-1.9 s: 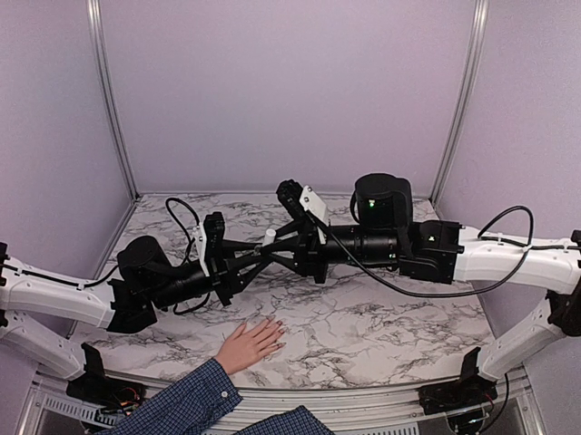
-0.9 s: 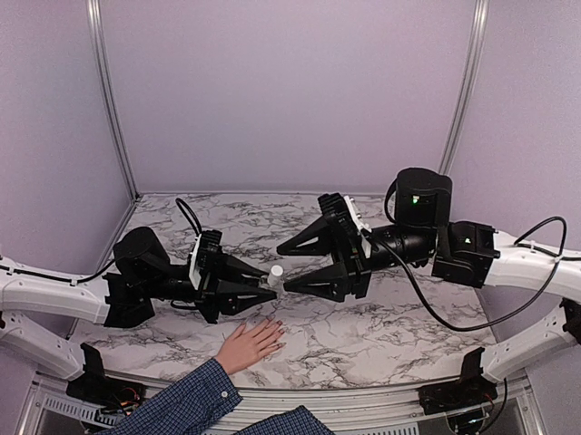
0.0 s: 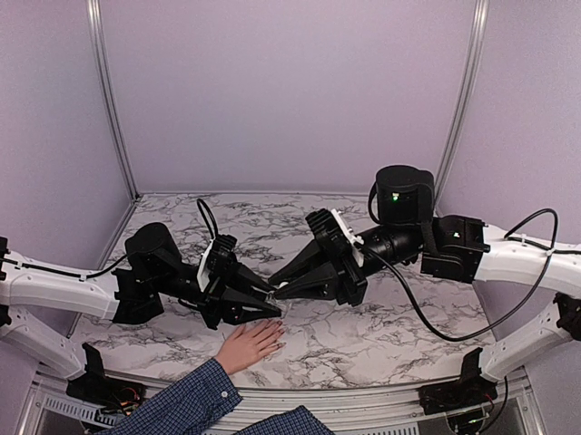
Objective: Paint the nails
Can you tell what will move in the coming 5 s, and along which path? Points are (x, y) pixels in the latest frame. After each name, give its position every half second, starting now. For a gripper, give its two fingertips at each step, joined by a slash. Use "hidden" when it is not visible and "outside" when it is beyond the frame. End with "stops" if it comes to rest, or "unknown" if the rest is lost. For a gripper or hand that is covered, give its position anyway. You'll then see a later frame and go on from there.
nail polish bottle with white cap: (279, 296) (275, 277) (271, 259) (268, 269) (264, 279) (261, 289) (262, 289) (261, 262) (257, 240) (256, 226) (259, 229)
robot's left gripper: (284, 299)/(280, 310) (281, 287)/(279, 298) (275, 262)/(276, 271) (269, 252)/(271, 261) (267, 282)/(265, 293) (266, 292)/(262, 303) (267, 290)/(263, 301) (264, 265)/(263, 276) (260, 238)/(264, 245) (258, 234)/(263, 239) (259, 227)/(263, 233)
robot's right gripper: (275, 295)/(272, 287) (269, 280)/(267, 272) (265, 248)/(266, 241) (261, 258)/(268, 234) (269, 281)/(263, 248) (260, 304)/(251, 281) (257, 291)/(254, 282) (254, 263)/(253, 255) (251, 231)/(253, 226) (250, 223)/(254, 219) (262, 243)/(272, 214)

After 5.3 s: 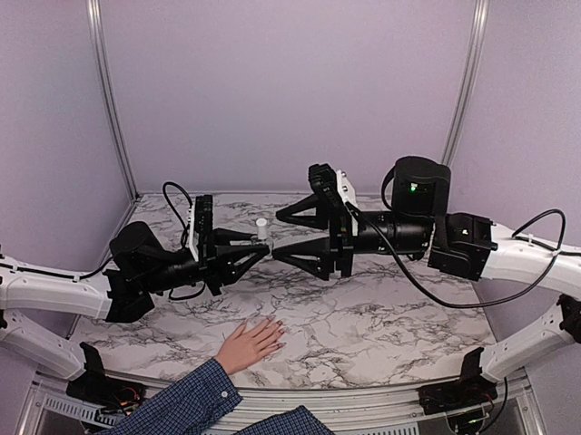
nail polish bottle with white cap: (261, 236) (269, 270) (270, 277) (269, 276) (267, 263) (262, 241) (257, 225) (254, 221) (261, 241) (268, 269) (270, 277)
robot's left gripper: (265, 241)/(267, 248) (274, 275)/(271, 285) (276, 282)/(272, 291) (276, 283)/(272, 293) (272, 273)/(269, 283) (264, 243)/(265, 251) (259, 230)/(263, 237) (257, 226)/(261, 233) (263, 239)/(265, 248) (274, 275)/(271, 285) (275, 281)/(271, 291)
robot's right gripper: (274, 253)/(278, 216) (273, 283)/(264, 246) (264, 287)/(259, 268) (262, 280)/(260, 271) (259, 270)/(257, 261) (253, 236)/(254, 229) (249, 222)/(251, 216) (249, 229)/(256, 217) (266, 244)/(273, 213) (279, 287)/(271, 254) (268, 286)/(262, 266)

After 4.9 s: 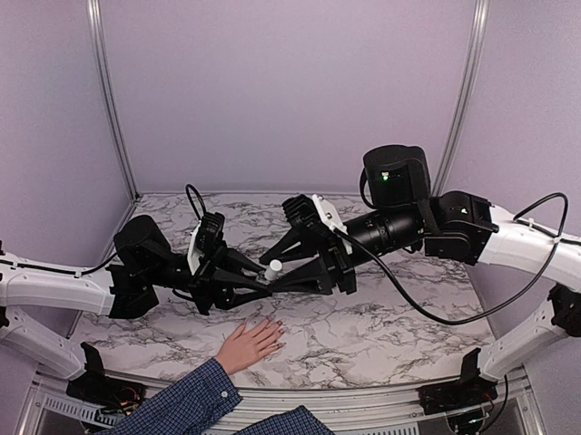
nail polish bottle with white cap: (271, 276) (270, 282) (266, 272) (263, 258) (259, 235) (258, 226) (262, 230) (265, 247) (270, 267) (272, 276) (273, 280)
robot's left gripper: (275, 280)/(271, 290) (275, 286)/(270, 296) (273, 283)/(269, 293) (268, 260)/(267, 270) (262, 236)/(266, 243) (259, 231)/(264, 236) (263, 233)/(268, 239) (268, 249)/(269, 258) (276, 272)/(273, 283) (279, 283)/(275, 293) (279, 285)/(275, 295)
robot's right gripper: (269, 288)/(262, 264) (265, 281)/(263, 272) (263, 279)/(261, 270) (257, 255)/(257, 247) (252, 226)/(254, 221) (252, 218)/(256, 214) (249, 235)/(261, 221) (265, 255)/(271, 226) (279, 274)/(271, 244) (272, 285)/(265, 265) (270, 282)/(267, 274)

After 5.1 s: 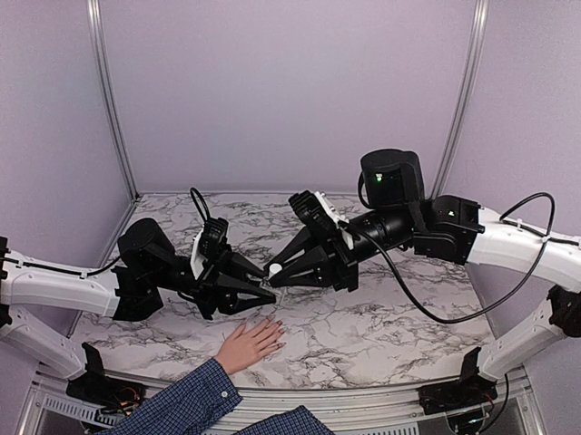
nail polish bottle with white cap: (273, 281) (272, 268) (269, 248) (264, 227) (264, 222) (266, 225) (274, 244) (280, 280) (278, 294) stops
robot's left gripper: (279, 285)/(275, 295) (277, 274)/(274, 284) (272, 252)/(272, 261) (265, 227)/(269, 234) (264, 228)/(269, 233) (267, 228)/(272, 234) (279, 251)/(280, 260) (286, 286)/(281, 297) (284, 302)/(278, 312) stops
robot's right gripper: (270, 283)/(267, 275) (269, 272)/(266, 265) (263, 248)/(262, 241) (257, 220)/(258, 215) (259, 219)/(262, 216) (259, 229)/(267, 218) (273, 253)/(277, 226) (281, 279)/(268, 249) (269, 307)/(256, 283) (266, 301)/(260, 290) (264, 299)/(260, 290)

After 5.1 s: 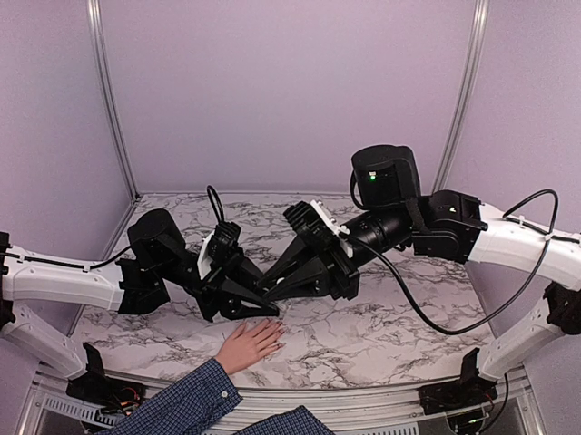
nail polish bottle with white cap: (277, 295) (277, 284) (277, 268) (273, 249) (270, 233) (269, 225) (267, 221) (266, 229) (279, 265) (281, 291) (281, 292)
robot's left gripper: (285, 300)/(279, 310) (284, 288)/(280, 299) (283, 271)/(281, 282) (277, 252)/(278, 262) (271, 233)/(275, 242) (271, 229)/(277, 235) (265, 219)/(271, 224) (268, 229)/(273, 237) (283, 267)/(282, 278) (287, 294)/(282, 305) (287, 295)/(282, 306)
robot's right gripper: (264, 298)/(260, 290) (262, 285)/(259, 277) (261, 266)/(259, 258) (257, 242)/(257, 235) (254, 220)/(257, 214) (260, 213)/(264, 209) (256, 218)/(267, 208) (275, 220)/(287, 194) (297, 277)/(285, 241) (290, 292)/(277, 264) (279, 298)/(273, 287)

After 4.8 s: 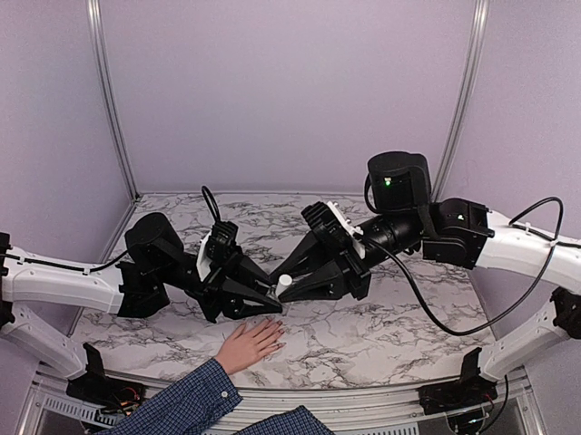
nail polish bottle with white cap: (281, 292) (281, 291) (277, 280) (274, 264) (269, 243) (265, 227) (267, 223) (266, 219) (269, 220) (278, 270) (279, 296)
robot's left gripper: (287, 295)/(282, 306) (287, 294)/(282, 305) (282, 280)/(279, 292) (277, 266)/(276, 277) (273, 244)/(275, 254) (265, 228)/(270, 236) (266, 226)/(272, 232) (267, 225)/(273, 231) (265, 219)/(271, 225) (281, 271)/(280, 282) (284, 301)/(278, 312)
robot's right gripper: (280, 299)/(272, 282) (278, 296)/(274, 287) (273, 283)/(269, 275) (268, 268)/(265, 260) (263, 245)/(263, 237) (259, 224)/(261, 219) (262, 220)/(266, 216) (264, 218)/(268, 215) (271, 224)/(288, 203) (288, 276)/(284, 243) (286, 309)/(273, 280)

